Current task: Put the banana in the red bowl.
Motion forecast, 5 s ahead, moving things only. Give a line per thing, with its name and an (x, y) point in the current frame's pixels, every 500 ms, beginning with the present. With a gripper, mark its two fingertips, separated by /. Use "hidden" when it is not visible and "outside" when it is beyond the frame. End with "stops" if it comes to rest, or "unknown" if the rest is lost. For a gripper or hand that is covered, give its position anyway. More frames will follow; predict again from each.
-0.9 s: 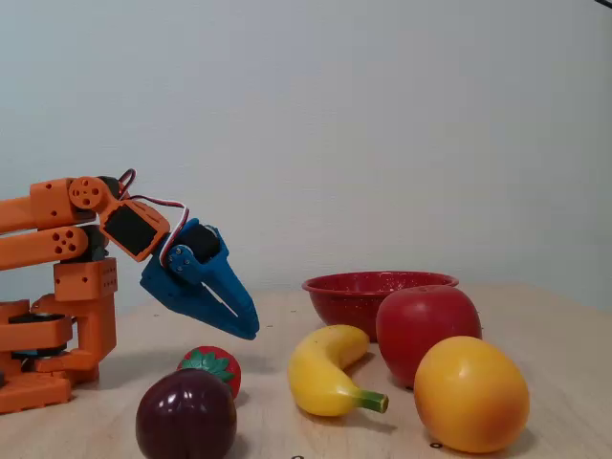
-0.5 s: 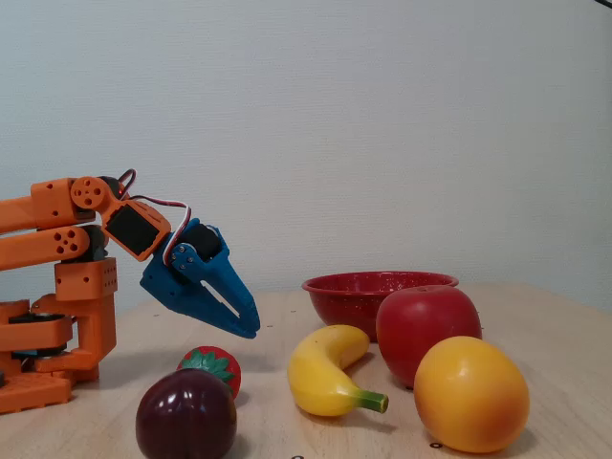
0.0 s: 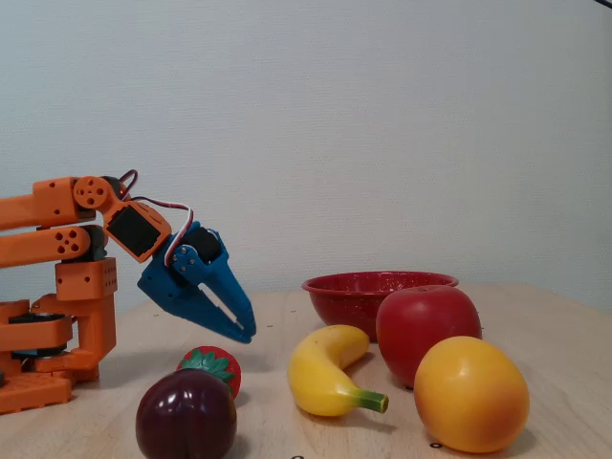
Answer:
yellow banana: (330, 371) (330, 371) (330, 371) (328, 373) (327, 374) (325, 376) (339, 261) (356, 247) (374, 257) (392, 268) (382, 274)
round yellow-orange fruit: (471, 394) (471, 394) (471, 394) (493, 394) (515, 395) (536, 395) (525, 395) (513, 395) (501, 395) (489, 395) (499, 396)
blue robot gripper: (249, 341)/(253, 334) (262, 300)/(269, 292) (252, 322)/(324, 315) (260, 337)/(329, 330) (268, 352)/(333, 346) (276, 367)/(338, 361) (293, 276)/(352, 256) (311, 266)/(364, 245) (330, 276)/(374, 256) (348, 286)/(385, 268) (369, 292)/(425, 256)

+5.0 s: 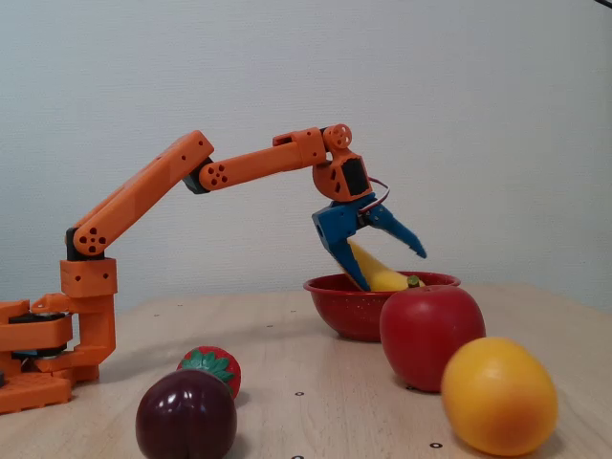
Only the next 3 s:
yellow banana: (382, 274) (371, 272) (368, 272) (372, 272) stops
blue robot gripper: (369, 292)/(425, 256) (375, 205)/(382, 199) (298, 194)/(304, 187) (246, 239)/(251, 230) (232, 291)/(237, 283) (233, 324)/(239, 316) (233, 344)/(240, 336)

